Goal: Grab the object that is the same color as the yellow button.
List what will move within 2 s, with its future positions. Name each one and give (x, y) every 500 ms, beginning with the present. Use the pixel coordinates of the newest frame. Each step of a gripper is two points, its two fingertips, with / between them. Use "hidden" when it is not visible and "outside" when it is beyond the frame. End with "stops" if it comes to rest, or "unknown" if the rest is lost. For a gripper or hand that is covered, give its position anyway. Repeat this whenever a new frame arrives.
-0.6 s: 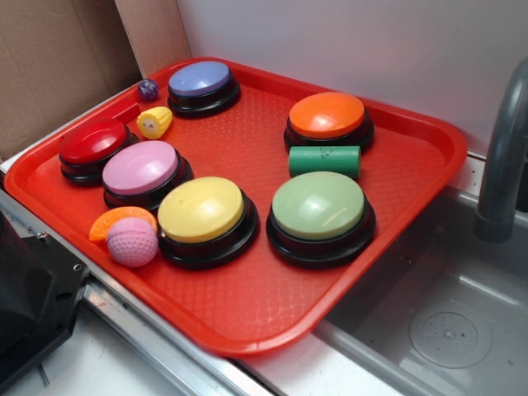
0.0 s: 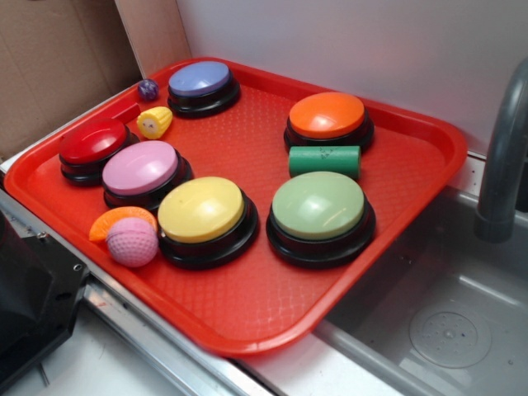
robot's right gripper: outside (69, 22)/(118, 29) (109, 67)/(157, 71) (133, 110)/(178, 117) (143, 130)/(181, 136)

